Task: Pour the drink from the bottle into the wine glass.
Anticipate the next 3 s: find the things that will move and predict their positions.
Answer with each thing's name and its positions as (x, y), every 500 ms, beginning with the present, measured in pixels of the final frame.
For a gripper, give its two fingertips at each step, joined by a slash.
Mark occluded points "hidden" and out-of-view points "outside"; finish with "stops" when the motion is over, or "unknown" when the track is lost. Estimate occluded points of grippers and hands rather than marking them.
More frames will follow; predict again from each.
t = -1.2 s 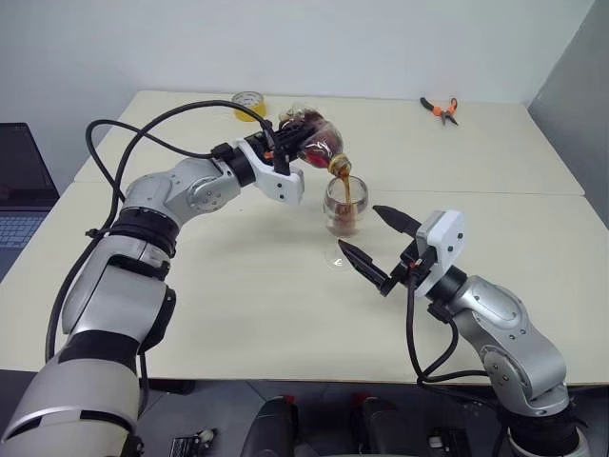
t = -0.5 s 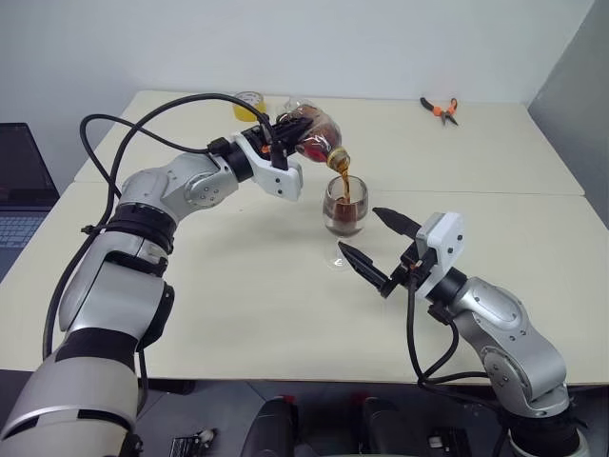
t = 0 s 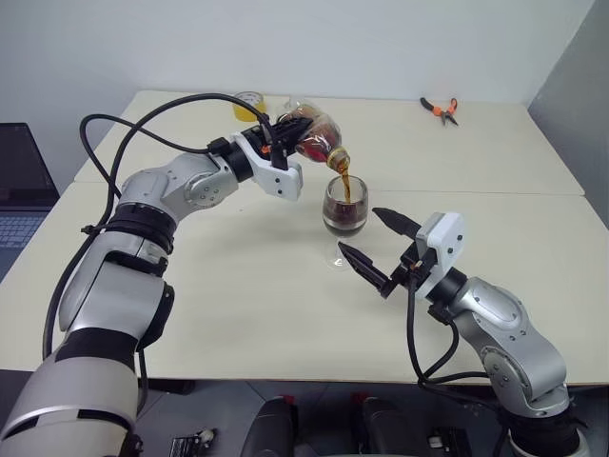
plastic bottle of dark drink: (312, 132) (312, 134) (314, 140) (273, 135) (236, 178) (226, 189) (225, 189)
left gripper: (312, 120)/(304, 144) (313, 124)/(304, 146) (312, 129)/(309, 151) (260, 131)/(282, 148) (218, 174)/(248, 179) (207, 185)/(237, 186) (205, 187)/(238, 188)
right gripper: (338, 242)/(372, 208) (338, 242)/(372, 208) (336, 240)/(370, 206) (337, 228)/(372, 184) (335, 246)/(367, 200) (335, 262)/(363, 216) (333, 267)/(360, 220)

